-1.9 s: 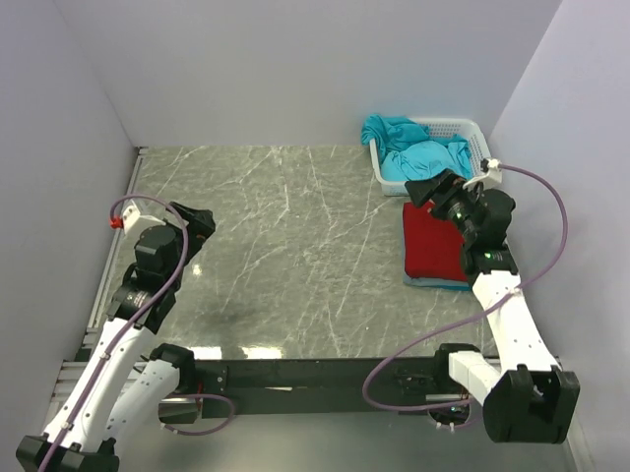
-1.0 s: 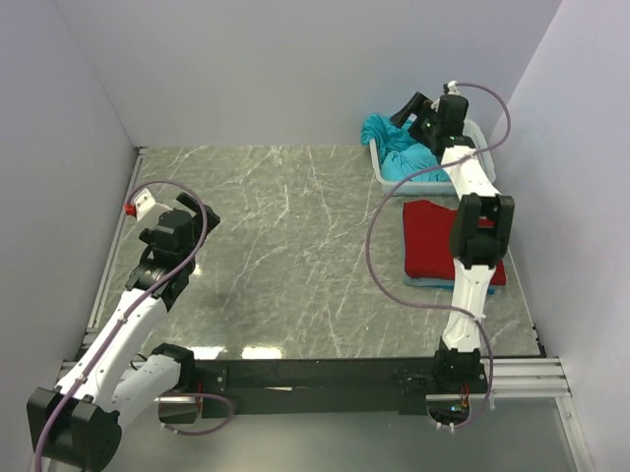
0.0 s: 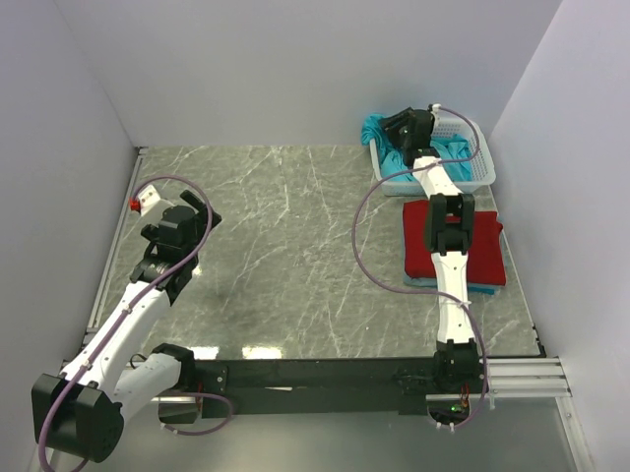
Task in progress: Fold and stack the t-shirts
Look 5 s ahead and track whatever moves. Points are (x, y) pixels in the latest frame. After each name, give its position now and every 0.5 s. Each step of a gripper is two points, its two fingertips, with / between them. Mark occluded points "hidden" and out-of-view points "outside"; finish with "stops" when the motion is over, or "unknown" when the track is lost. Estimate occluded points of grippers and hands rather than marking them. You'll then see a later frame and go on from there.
teal t-shirt: (404, 144) (403, 144) (398, 128) (362, 106) (307, 159) (278, 274) (279, 274) (280, 272) (286, 245) (288, 238) (291, 236)
robot's left gripper: (182, 230)/(208, 207) (180, 231)/(207, 208) (179, 229)/(205, 206) (178, 230)/(203, 206) (179, 238)/(201, 214) (194, 259)/(217, 235) (206, 296)/(228, 271) (213, 292)/(234, 269) (218, 261)/(240, 240) (203, 245)/(226, 222) (186, 292)/(204, 266)
robot's right gripper: (379, 122)/(384, 130) (383, 124)/(383, 124) (395, 95)/(395, 95) (368, 48)/(368, 48) (324, 43)/(324, 43) (337, 211)/(359, 215) (316, 248)/(341, 246) (300, 267)/(325, 264) (321, 228)/(345, 231) (336, 213)/(362, 215) (352, 242)/(379, 245)

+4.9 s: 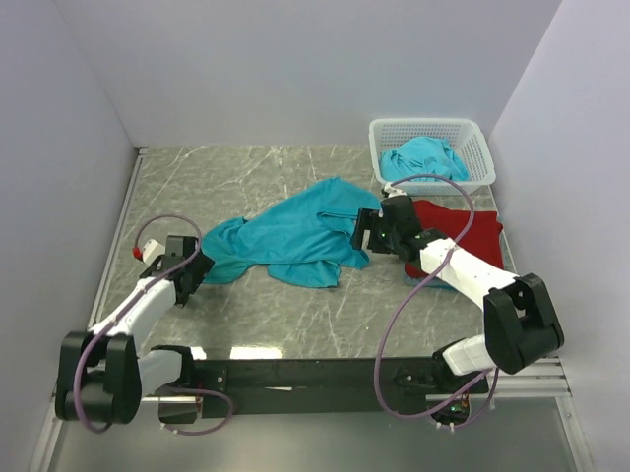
teal t-shirt: (291, 236) (291, 236) (291, 236) (291, 235) (288, 228) (272, 199) (270, 218) (245, 191) (225, 102) (254, 178) (256, 226)
robot's left gripper: (186, 294)/(205, 267) (195, 273)/(202, 264) (204, 273)/(204, 273) (201, 266)/(201, 266) (190, 223)/(190, 223) (116, 126)/(116, 126) (27, 98)/(27, 98) (118, 45)/(118, 45) (79, 21)/(79, 21) (162, 222)/(162, 222) (173, 278)/(173, 278)
robot's right gripper: (352, 241)/(378, 244) (354, 253)/(380, 256) (354, 260)/(378, 261) (361, 254)/(361, 254) (363, 219)/(363, 219) (407, 145)/(407, 145) (447, 145)/(447, 145) (368, 102)/(368, 102) (362, 70)/(362, 70) (344, 214)/(344, 214) (350, 268)/(350, 268)

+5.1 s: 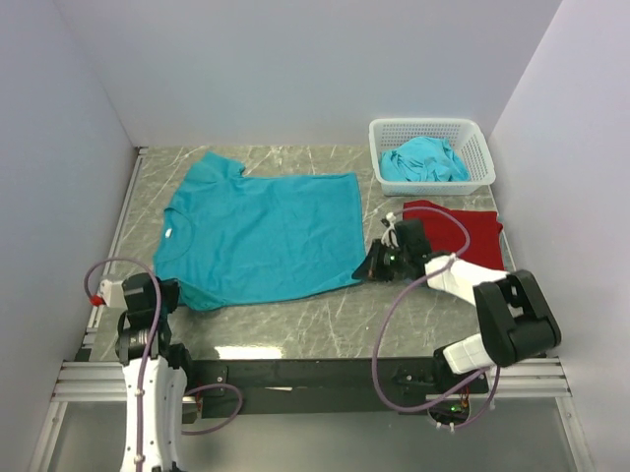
teal t-shirt: (256, 235) (256, 232) (257, 227) (258, 222) stops
robot's left gripper: (174, 281)/(174, 281) (173, 274)/(173, 274) (175, 244)/(175, 244) (177, 224)/(177, 224) (178, 225)/(179, 223) (164, 216)/(181, 189) (183, 245)/(201, 219) (203, 249)/(219, 225) (210, 229)/(228, 207) (205, 215)/(226, 194) (195, 242)/(216, 219)
robot's right gripper: (353, 275)/(353, 275) (355, 267)/(355, 267) (351, 247)/(351, 247) (350, 238)/(350, 238) (350, 232)/(350, 232) (345, 211)/(364, 221) (334, 231)/(356, 235) (333, 236)/(356, 239) (336, 240)/(360, 243) (338, 237)/(361, 240) (327, 236)/(350, 237)

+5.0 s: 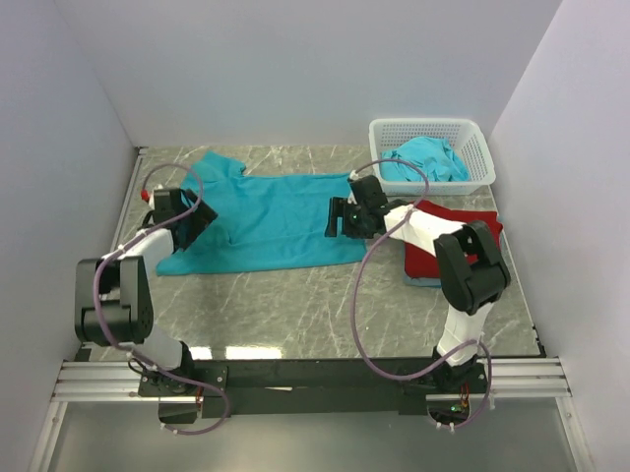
teal t-shirt: (258, 220) (259, 233) (258, 258) stops
robot's left gripper: (194, 237)/(215, 216) (194, 265)/(211, 240) (185, 295)/(201, 265) (169, 215)/(188, 188) (182, 168)/(206, 153) (191, 184)/(209, 177) (195, 189)/(204, 185) (202, 187)/(202, 187) stops
robot's right gripper: (327, 235)/(351, 236) (332, 255)/(356, 257) (334, 279)/(358, 280) (339, 219)/(367, 223) (354, 215)/(382, 221) (356, 218)/(384, 224) (357, 220)/(385, 226) (352, 213)/(378, 219) (338, 191)/(362, 194) (342, 199)/(359, 201) (350, 201)/(350, 201)

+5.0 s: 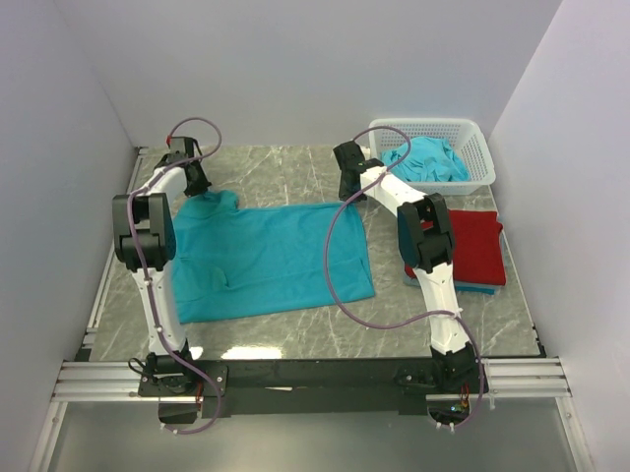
teal t-shirt: (258, 259) (259, 259) (261, 262) (263, 268) (264, 272) stops
robot's left gripper: (204, 191)/(204, 191) (199, 190)/(199, 190) (194, 214)/(194, 214) (181, 237)/(181, 237) (176, 258)/(176, 258) (178, 281)/(179, 278) (178, 294)/(189, 265) (198, 261)/(217, 236) (194, 262)/(214, 237) (188, 262)/(204, 235) (186, 265)/(201, 238)
robot's right gripper: (350, 201)/(351, 201) (348, 202)/(348, 202) (347, 205)/(347, 205) (354, 212)/(354, 212) (358, 216)/(358, 216) (361, 230)/(362, 230) (355, 231)/(380, 233) (338, 240)/(363, 240) (276, 255)/(295, 246) (217, 259)/(233, 248) (203, 275)/(216, 264)

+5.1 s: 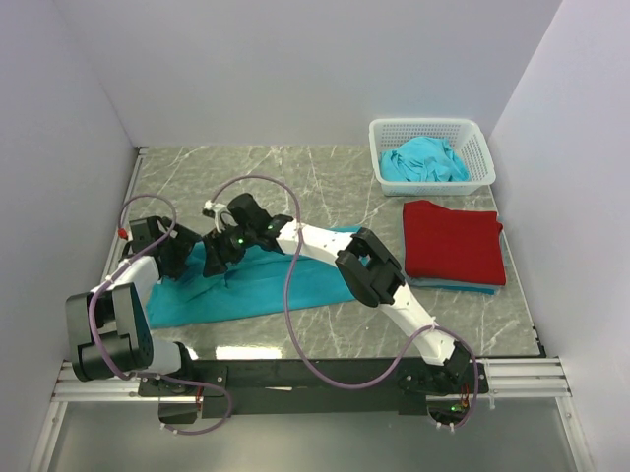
teal t-shirt: (263, 276) (263, 277) (263, 277) (263, 273) (267, 254) (276, 247) stops
robot's left gripper: (186, 265)/(200, 238) (182, 263)/(197, 236) (184, 266)/(198, 238) (193, 280)/(206, 252) (213, 228)/(228, 204) (262, 184)/(279, 166) (271, 177)/(289, 161) (239, 180)/(263, 167) (233, 323)/(258, 303) (240, 332)/(249, 323) (243, 326)/(243, 326)
robot's right gripper: (204, 277)/(215, 267) (241, 313)/(249, 296) (268, 262)/(288, 249) (313, 245)/(337, 242) (314, 262)/(338, 258) (281, 325)/(304, 312) (280, 316)/(306, 300) (321, 269)/(349, 265) (317, 296)/(341, 290) (314, 309)/(334, 304) (312, 328)/(328, 323)

